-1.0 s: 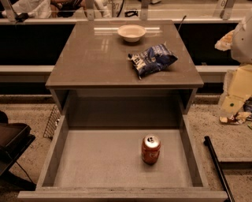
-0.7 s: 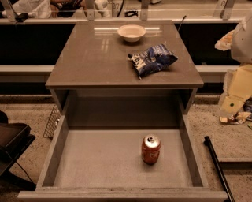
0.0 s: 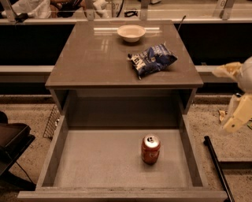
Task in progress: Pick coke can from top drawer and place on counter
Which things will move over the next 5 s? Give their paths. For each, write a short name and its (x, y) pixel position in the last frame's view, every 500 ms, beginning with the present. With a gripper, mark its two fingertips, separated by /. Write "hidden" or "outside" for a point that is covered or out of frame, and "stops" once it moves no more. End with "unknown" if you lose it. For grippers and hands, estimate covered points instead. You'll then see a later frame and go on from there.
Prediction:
red coke can: (151, 150) (151, 150) (151, 150) (151, 150) (151, 150) (151, 150) (150, 150) (149, 150) (146, 153) (146, 154) (142, 147)
robot gripper: (213, 72)/(221, 132) (202, 89)/(205, 150) (192, 99)/(185, 164) (186, 102)/(179, 165) (174, 108)/(165, 168) (163, 116)/(153, 171) (155, 122)/(146, 172) (149, 127)/(140, 172) (143, 137)/(137, 162) (141, 139)/(137, 160) (138, 132)/(134, 154)

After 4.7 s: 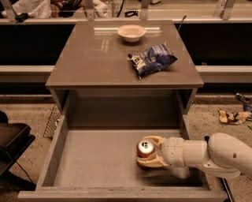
red coke can: (146, 154) (140, 144) (135, 134) (108, 101) (82, 74) (61, 54) (58, 43) (68, 43) (71, 42) (78, 46) (89, 49)
robot gripper: (141, 139)/(137, 160) (136, 128)/(132, 151) (131, 118)/(128, 143) (103, 83)/(97, 108) (78, 56)/(69, 78) (59, 37)/(47, 55) (57, 29)/(45, 43) (68, 29)/(56, 43) (70, 28)/(59, 42) (74, 24)/(56, 48) (79, 20)/(53, 54)

